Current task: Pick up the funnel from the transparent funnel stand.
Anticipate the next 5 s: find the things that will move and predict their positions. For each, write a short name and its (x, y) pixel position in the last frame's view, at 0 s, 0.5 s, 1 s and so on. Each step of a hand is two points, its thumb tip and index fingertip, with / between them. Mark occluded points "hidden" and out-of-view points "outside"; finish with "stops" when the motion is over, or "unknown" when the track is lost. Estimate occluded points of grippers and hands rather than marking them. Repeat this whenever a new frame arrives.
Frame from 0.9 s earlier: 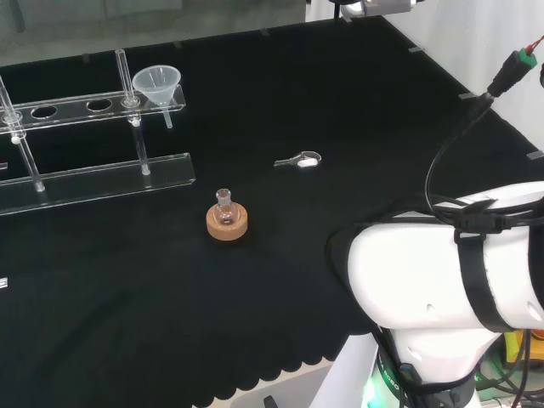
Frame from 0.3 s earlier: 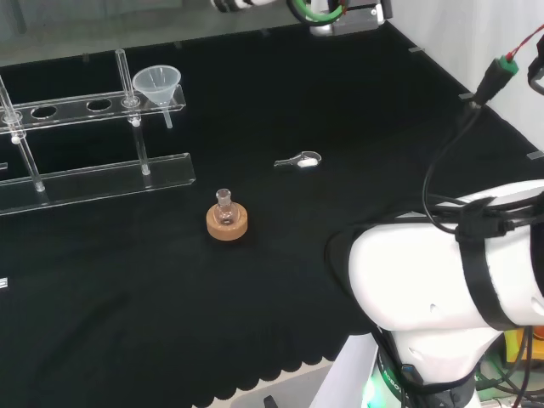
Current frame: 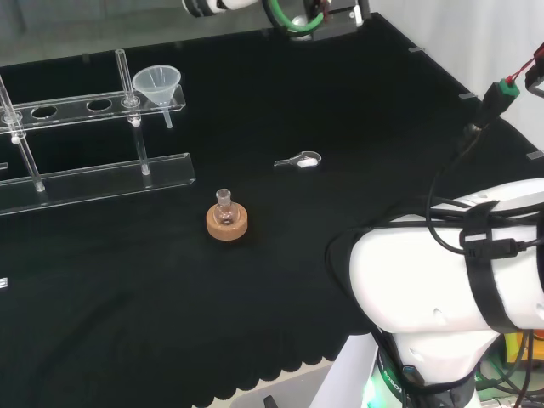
five-fingered robot hand: (189, 8)/(212, 0) (163, 20)/(187, 0) (128, 33)/(153, 0) (122, 37)/(145, 0) (115, 42)/(138, 0) (116, 57)/(137, 9) (119, 74)/(138, 21) (121, 89)/(139, 31) (120, 90)/(137, 35) (125, 96)/(142, 44) (133, 103)/(148, 53)

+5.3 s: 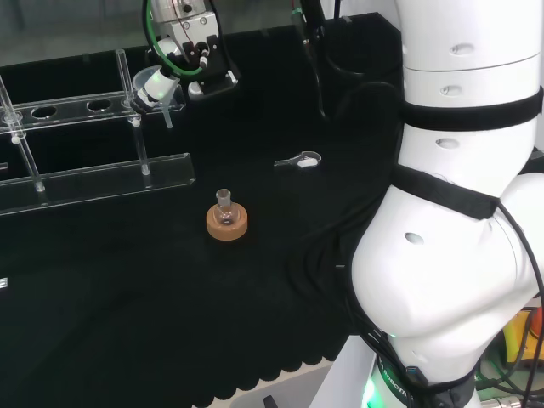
translucent plastic funnel: (158, 88) (158, 88) (158, 89) (157, 90) (156, 89) (155, 88) (154, 75) (152, 62) (151, 48) (169, 50) (186, 52)
five-fingered robot hand: (137, 106)/(150, 57) (137, 106)/(150, 58) (139, 106)/(153, 63) (141, 105)/(156, 66) (143, 104)/(157, 66) (144, 103)/(158, 66) (145, 93)/(156, 54) (146, 84)/(154, 43) (146, 74)/(152, 31) (164, 76)/(168, 32) (182, 78)/(185, 33)

